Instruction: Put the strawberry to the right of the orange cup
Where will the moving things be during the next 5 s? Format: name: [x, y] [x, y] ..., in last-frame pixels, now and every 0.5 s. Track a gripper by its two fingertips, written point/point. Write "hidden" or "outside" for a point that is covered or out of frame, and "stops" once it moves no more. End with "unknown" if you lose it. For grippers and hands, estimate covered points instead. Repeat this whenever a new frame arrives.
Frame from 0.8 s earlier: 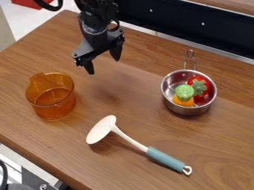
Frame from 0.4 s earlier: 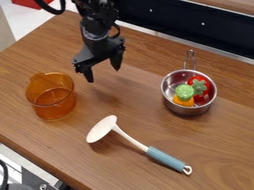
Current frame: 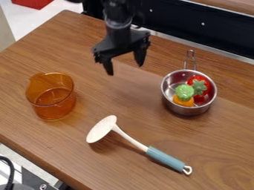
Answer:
red toy strawberry: [199, 87] [199, 87] [199, 87] [196, 87] [196, 85] [195, 84] [189, 72] [171, 57] [110, 49] [76, 57] [87, 66]
orange and green toy vegetable: [184, 96] [184, 96] [184, 96] [187, 98] [191, 98] stops
black robot gripper: [111, 75]/[140, 66] [147, 79]/[178, 71] [184, 83]/[215, 75] [179, 90]/[210, 85] [181, 94]/[211, 90] [183, 93]/[210, 89] [177, 81]/[203, 75] [159, 67]/[184, 59] [97, 58]/[124, 50] [61, 67]/[90, 59] [74, 76]/[102, 67]

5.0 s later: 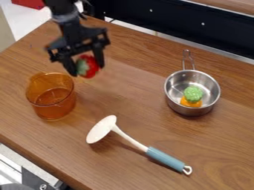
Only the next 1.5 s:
red toy strawberry: [87, 66] [100, 92] [102, 100] [103, 99]
black robot gripper: [74, 76]/[102, 67] [87, 100]/[113, 94] [89, 108]/[118, 100] [88, 105]/[120, 97]

